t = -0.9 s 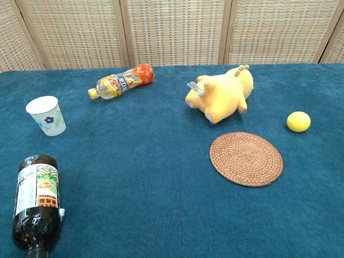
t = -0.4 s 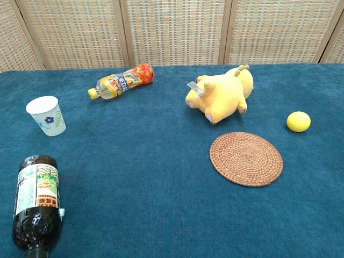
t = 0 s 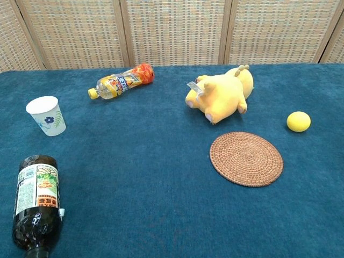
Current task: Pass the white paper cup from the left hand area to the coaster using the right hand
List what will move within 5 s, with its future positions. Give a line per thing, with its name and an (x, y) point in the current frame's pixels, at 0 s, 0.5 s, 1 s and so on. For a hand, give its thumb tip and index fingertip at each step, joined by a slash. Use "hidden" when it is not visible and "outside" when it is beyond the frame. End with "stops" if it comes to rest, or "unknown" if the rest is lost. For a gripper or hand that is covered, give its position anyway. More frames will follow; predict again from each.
white paper cup with flower print: (47, 116) (47, 116) (47, 117) (90, 111) (133, 125) (159, 150) (161, 151) stops
left robot hand: outside (24, 122)/(59, 81) (41, 124)/(54, 106) (82, 119)/(99, 101) (123, 133)/(144, 116) (145, 149)/(182, 122) (139, 133)/(199, 91) outside outside outside outside
right robot hand: outside outside outside outside outside outside outside outside (333, 148)/(275, 85) (203, 153)/(147, 103) (175, 171)/(129, 138)

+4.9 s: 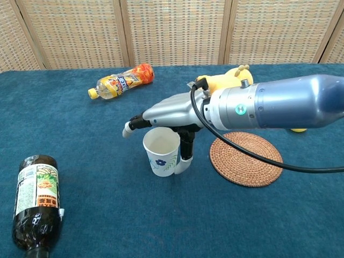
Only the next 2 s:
white paper cup with flower print: (162, 151) (168, 154) (230, 138) (256, 136) (252, 138)
right robot hand: (176, 172)/(125, 135) (168, 165)/(148, 149) (230, 149)/(212, 134) (256, 145)/(238, 131) (257, 147)/(221, 113)

